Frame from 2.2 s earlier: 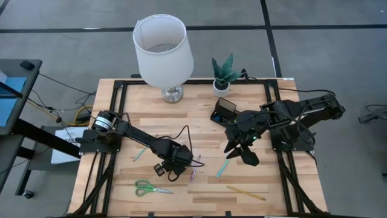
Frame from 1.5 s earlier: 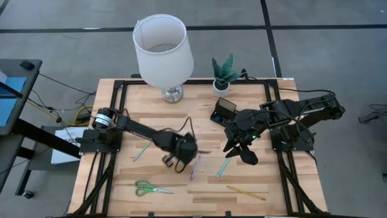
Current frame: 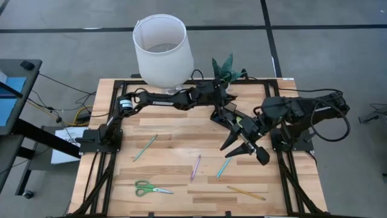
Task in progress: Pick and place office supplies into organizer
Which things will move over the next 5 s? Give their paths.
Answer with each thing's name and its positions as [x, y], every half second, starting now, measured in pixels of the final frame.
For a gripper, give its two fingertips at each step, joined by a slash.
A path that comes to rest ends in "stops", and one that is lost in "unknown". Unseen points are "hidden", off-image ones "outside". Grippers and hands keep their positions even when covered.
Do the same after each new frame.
green pencil: [145, 148] [145, 148] [145, 148] [145, 148] [145, 148] [145, 148] [145, 148] [150, 147] [163, 142] [175, 137] [214, 98]
robot's left gripper: [235, 97]/[235, 98] [230, 98]/[231, 101] [226, 94]/[227, 100] [170, 115]/[172, 120] [144, 135]/[146, 138] [158, 131]/[160, 133] [157, 131]/[159, 133] [156, 134]/[159, 136] [158, 135]/[158, 136] [186, 125]/[186, 125] [213, 81]/[213, 81]
robot's right gripper: [225, 157]/[221, 151] [226, 158]/[221, 152] [230, 165]/[225, 159] stops

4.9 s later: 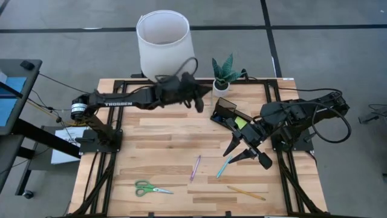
green pencil: [212, 99] [224, 94] [220, 103] hidden hidden [223, 107] stops
robot's left gripper: [212, 86]/[212, 86] [223, 84]/[223, 84] [222, 90]/[223, 90] [222, 91]/[225, 94] [231, 124]/[231, 128] [196, 151]/[198, 155] [190, 172]/[192, 175] [191, 183]/[194, 185] [189, 182]/[192, 184] [188, 176]/[190, 177] [192, 168]/[192, 168]
robot's right gripper: [228, 163]/[224, 157] [229, 164]/[224, 158] [233, 170]/[228, 164] [234, 171]/[229, 166] [251, 182]/[245, 176] [247, 180]/[242, 173] [242, 170]/[237, 164] [245, 173]/[239, 168] [247, 174]/[241, 169] stops

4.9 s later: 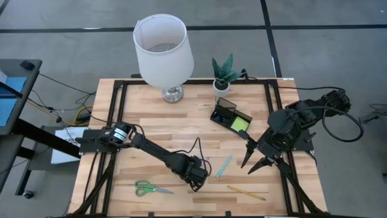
robot's left gripper: [190, 172]/[190, 172] [193, 138]/[193, 138] [205, 93]/[205, 93] [209, 85]/[209, 85] [214, 89]/[214, 89] [217, 87]/[217, 87] [217, 90]/[217, 90] [224, 90]/[222, 91] [223, 93]/[221, 95] [196, 112]/[197, 115] [186, 112]/[187, 115]
robot's right gripper: [248, 174]/[242, 169] [253, 180]/[247, 176] [254, 183]/[248, 178] [247, 175]/[242, 170] [249, 171]/[243, 166] [256, 167]/[250, 162] [257, 167]/[251, 162] [261, 169]/[255, 164] [266, 162]/[261, 157] [260, 138]/[258, 132] [263, 130]/[260, 124]

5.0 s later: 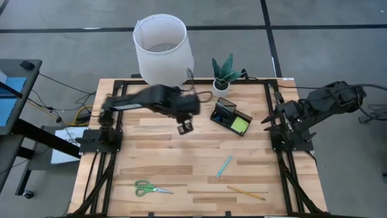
light blue pen: [224, 167] [224, 167] [224, 167] [224, 167] [224, 167] [224, 167] [224, 167] [223, 167] [220, 168] [214, 169] [213, 169]
robot's left gripper: [186, 112]/[187, 115] [150, 120]/[152, 122] [196, 155]/[197, 157] [215, 164]/[216, 166] [205, 164]/[206, 166] [203, 167]/[204, 169] [204, 164]/[205, 166] [204, 164]/[205, 166] [204, 166]/[204, 168] [202, 168]/[203, 170] [202, 170]/[203, 172]
robot's right gripper: [263, 130]/[260, 124] [268, 131]/[266, 125] [266, 132]/[263, 126] [255, 143]/[253, 137] [251, 135]/[249, 131] [241, 156]/[239, 153] [236, 160]/[234, 157] [229, 162]/[227, 159] [225, 166]/[223, 163] [218, 167]/[216, 164] [215, 168]/[212, 165]

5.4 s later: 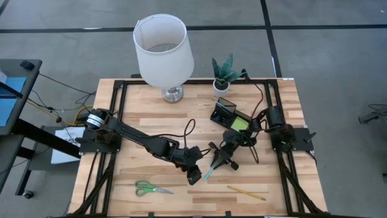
light blue pen: [212, 169] [210, 170] [208, 163] [223, 116] [222, 101] hidden hidden [221, 102] stops
robot's left gripper: [200, 172]/[201, 174] [200, 173]/[200, 175] [189, 153]/[190, 154] [182, 132]/[182, 132] [182, 125]/[182, 125] [180, 123]/[180, 123] [180, 123]/[180, 123] [180, 123]/[180, 123] [180, 125]/[180, 125] [180, 118]/[180, 118] [180, 116]/[180, 116]
robot's right gripper: [216, 172]/[213, 170] [209, 174]/[208, 173] [207, 164]/[207, 164] [225, 115]/[226, 114] [234, 105]/[235, 105] [226, 109]/[226, 109] [223, 110]/[226, 107] [232, 108]/[234, 104] [239, 132]/[241, 127] [225, 169]/[227, 164] [231, 181]/[233, 177]

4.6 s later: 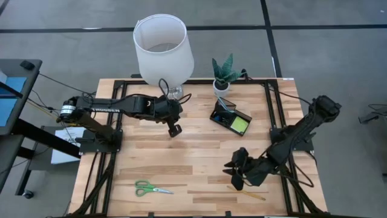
robot's right gripper: [223, 170]/[224, 166] [233, 184]/[234, 180] [241, 186]/[242, 182] [240, 189]/[241, 184] [235, 195]/[236, 190] [236, 200]/[236, 195] [231, 192]/[232, 187] [228, 188]/[229, 186] [227, 188]/[228, 186] [223, 184]/[223, 183] [215, 148]/[215, 148]

